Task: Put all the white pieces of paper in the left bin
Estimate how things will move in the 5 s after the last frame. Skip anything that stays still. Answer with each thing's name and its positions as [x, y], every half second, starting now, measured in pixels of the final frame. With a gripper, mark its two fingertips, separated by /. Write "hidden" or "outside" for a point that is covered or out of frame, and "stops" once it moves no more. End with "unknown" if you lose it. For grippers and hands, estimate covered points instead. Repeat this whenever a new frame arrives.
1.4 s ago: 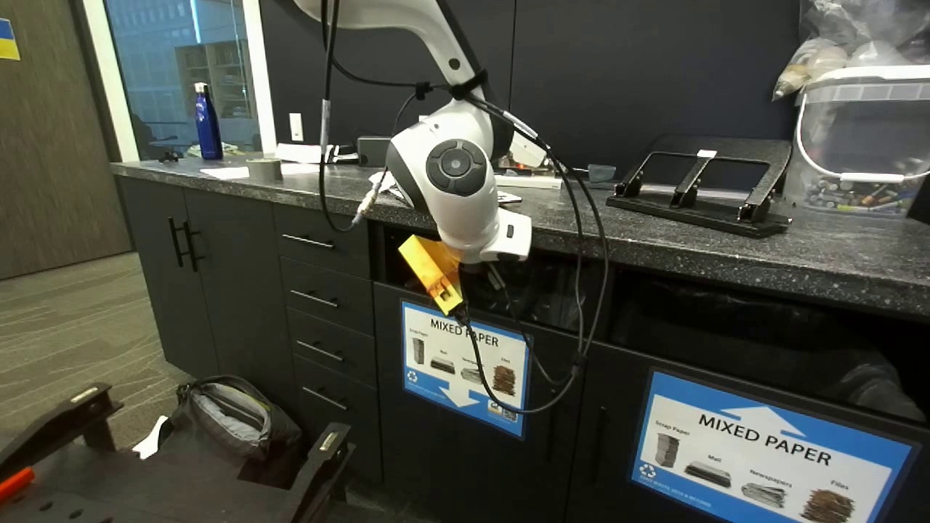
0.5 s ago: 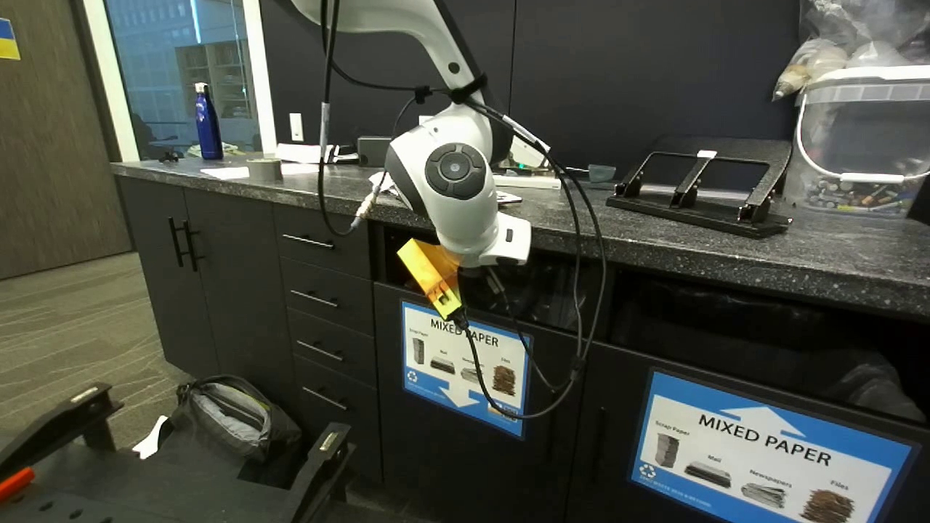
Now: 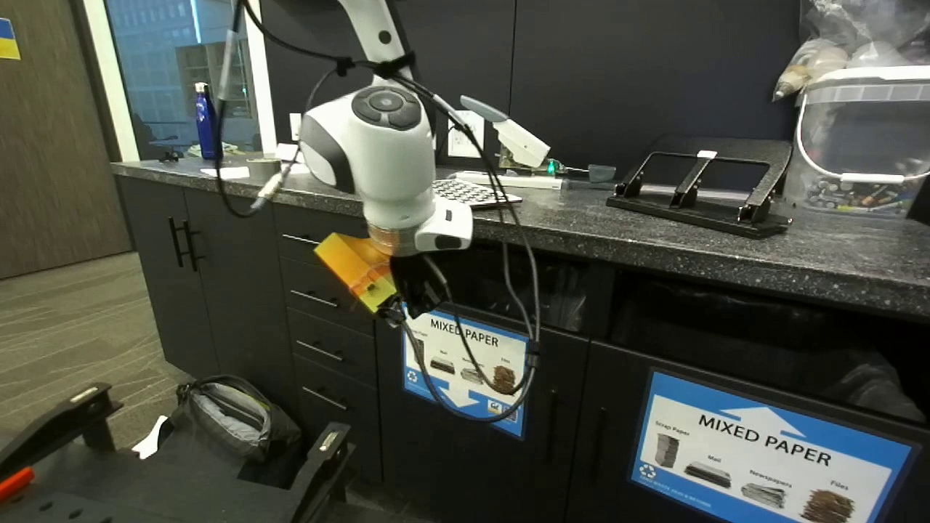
crumpled white paper: hidden hidden hidden [400, 179] [400, 179] [400, 179] [400, 179] [401, 179] [407, 179] [387, 183] [363, 189]
gripper: [415, 314]/[413, 312] [297, 333]/[292, 331] [277, 324]/[272, 322] [343, 220]/[328, 218] [368, 117]/[331, 109] [387, 123]/[349, 114] [417, 162]/[382, 154] [431, 176]/[398, 172] [428, 183]/[413, 181] [423, 188]/[420, 188] [386, 191]/[382, 191]

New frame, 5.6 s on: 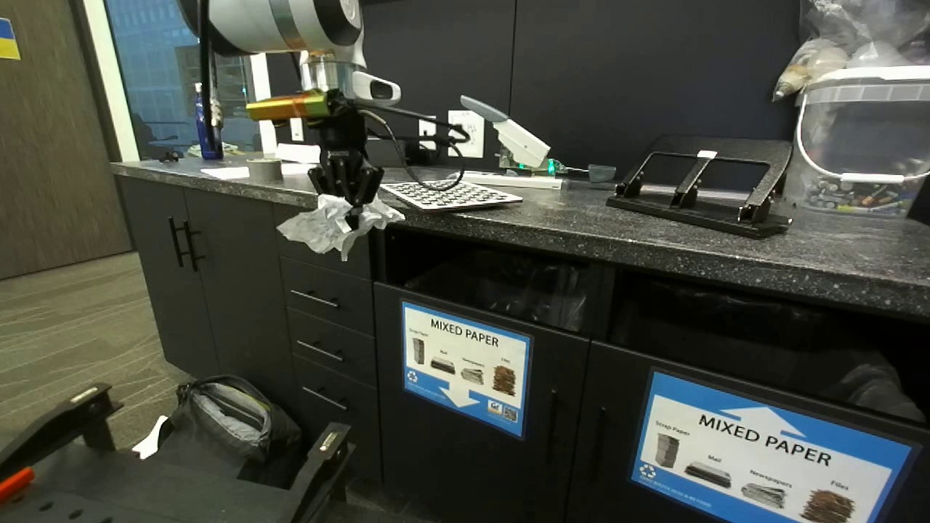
crumpled white paper: [340, 225] [359, 266] [433, 237] [418, 295] [411, 302] [426, 276] [452, 270] [470, 277] hidden hidden hidden
gripper: [355, 229]/[351, 229] [370, 273]/[366, 272] [451, 244]/[447, 243] [416, 320]/[412, 318] [414, 312]/[410, 310] [428, 284]/[425, 282] [455, 275]/[451, 273] [475, 278]/[471, 276] [489, 289]/[468, 279] [481, 286]/[447, 271] [448, 285]/[410, 275]

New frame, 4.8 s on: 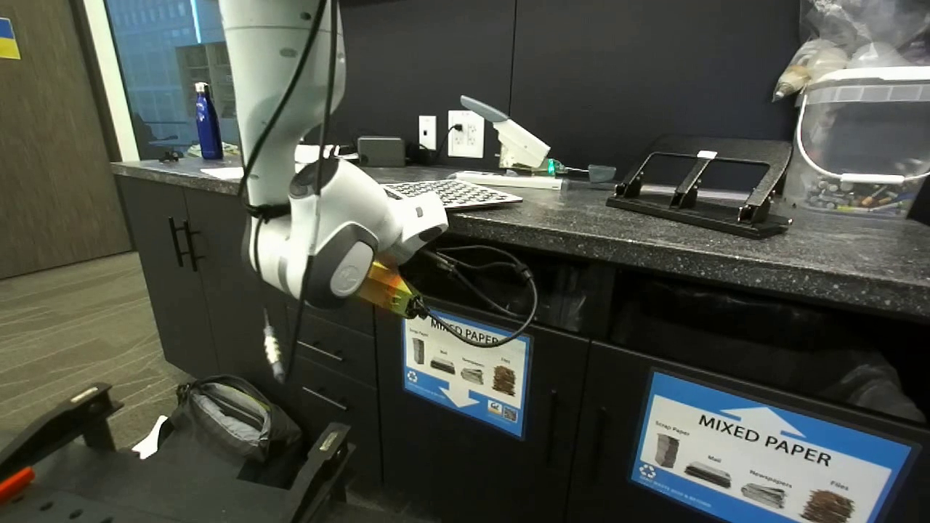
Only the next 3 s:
gripper: [466, 284]/[430, 273] [421, 281]/[379, 274] [422, 285]/[363, 282] [468, 243]/[397, 257] [462, 128]/[382, 138] outside outside

